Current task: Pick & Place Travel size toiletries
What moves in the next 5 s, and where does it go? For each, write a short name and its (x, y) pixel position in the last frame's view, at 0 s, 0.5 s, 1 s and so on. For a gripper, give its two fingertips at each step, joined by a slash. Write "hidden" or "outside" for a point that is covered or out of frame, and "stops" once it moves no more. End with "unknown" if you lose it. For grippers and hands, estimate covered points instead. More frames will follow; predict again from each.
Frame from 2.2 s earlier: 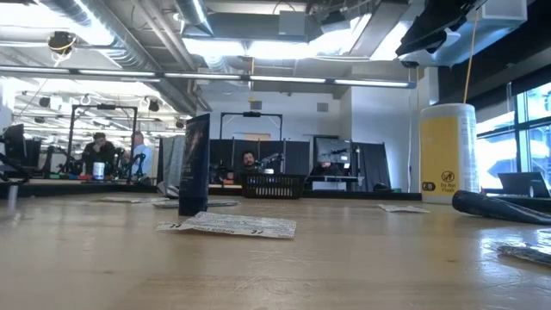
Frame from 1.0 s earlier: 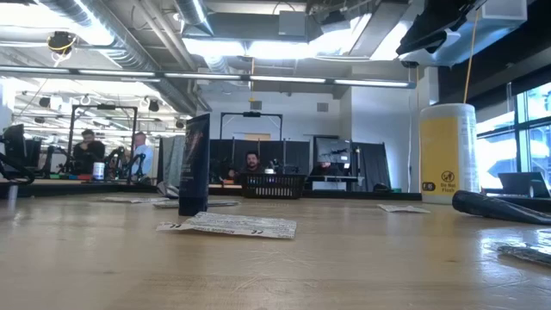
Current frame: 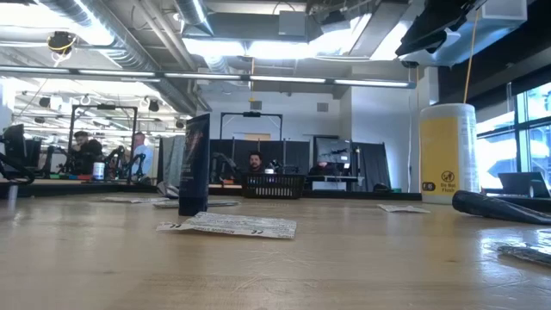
robot's left gripper: outside outside outside outside outside outside outside outside outside (227, 18)/(232, 12) (206, 21)/(210, 15)
robot's right gripper: (401, 44)/(396, 54) (401, 45)/(396, 54) (401, 45)/(396, 53) (400, 45)/(397, 53) (401, 45)/(396, 53) (401, 44)/(396, 54) (401, 44)/(396, 54) (401, 45)/(396, 53) (382, 23)/(381, 34) (372, 57)/(374, 67) (411, 107)/(414, 110)

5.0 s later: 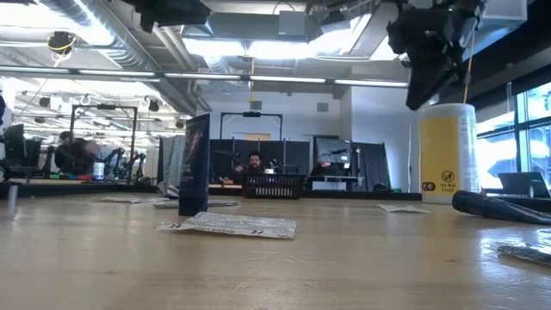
dark toiletry tube: (501, 208) (501, 208) (501, 208) (501, 208) (501, 208) (501, 208) (500, 204) (498, 200) (481, 197) (469, 205) (467, 208)
robot's right gripper: (411, 107)/(414, 110) (447, 117)/(450, 118) (451, 149)/(460, 145) (457, 185)/(469, 180) (459, 215)/(475, 211) (446, 216)/(460, 213) (453, 219)/(462, 216) (455, 216)/(463, 214) (437, 181)/(445, 180) (429, 149)/(430, 149) (422, 152)/(430, 151)

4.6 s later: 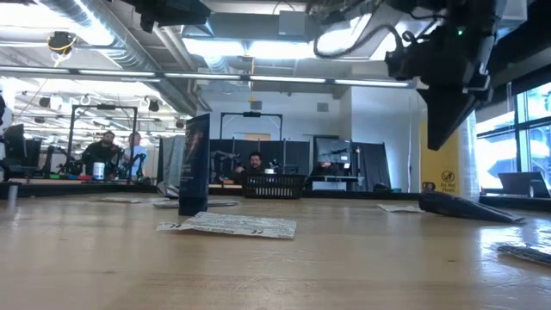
dark toiletry tube: (467, 208) (467, 208) (467, 208) (470, 208) (474, 208) (474, 208) (478, 209) stops
robot's right gripper: (432, 149)/(433, 149) (423, 161)/(433, 161) (431, 210)/(444, 210) (435, 215)/(443, 214) (435, 215)/(443, 214) (435, 215)/(444, 215) (436, 214)/(444, 215) stops

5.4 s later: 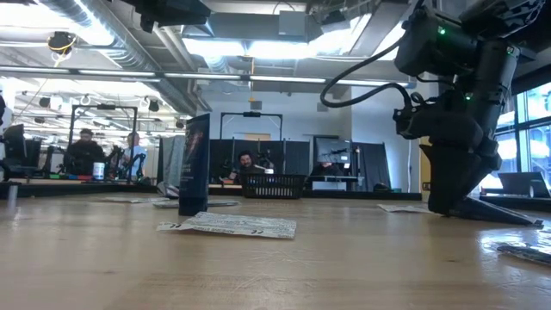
dark toiletry tube: (480, 209) (480, 209) (481, 209) (481, 209) (484, 209) (490, 209) (494, 209) (495, 210) (495, 210) (499, 211) (501, 211)
robot's right gripper: (435, 211)/(444, 212) (435, 211)/(444, 212) (436, 211)/(443, 212) (437, 211)/(444, 212) (440, 212)/(446, 213) (445, 213)/(451, 215) (450, 214)/(456, 216) (450, 214)/(456, 216) (450, 214)/(455, 216) (456, 214)/(460, 217) (458, 214)/(462, 217)

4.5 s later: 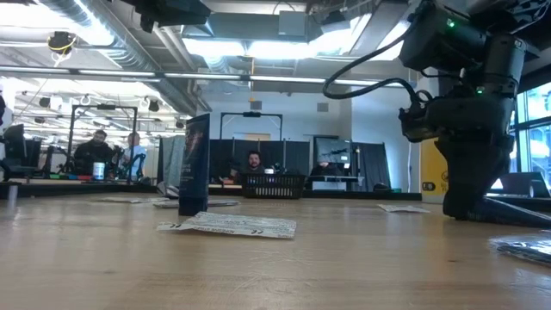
dark toiletry tube: (499, 211) (501, 211) (499, 211) (486, 211) stops
robot's right gripper: (456, 214)/(460, 217) (458, 214)/(462, 217) (455, 213)/(459, 217) (443, 209)/(447, 213) (440, 208)/(444, 212) (441, 208)/(446, 213) (440, 208)/(445, 211) (434, 221)/(439, 220) (438, 222)/(442, 221) stops

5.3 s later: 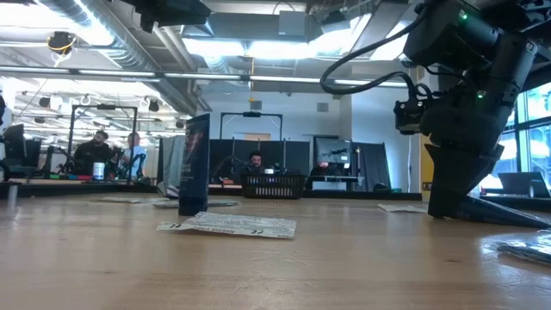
dark toiletry tube: (486, 212) (503, 209) (504, 200) (497, 191) (490, 186) (496, 183) hidden hidden hidden hidden hidden
robot's right gripper: (441, 223)/(444, 222) (452, 218)/(454, 216) (452, 213)/(455, 212) (442, 188)/(445, 188) (444, 171)/(447, 172) (450, 171)/(454, 172) (466, 167)/(470, 168) (471, 110)/(475, 114) (509, 67)/(514, 76) outside outside

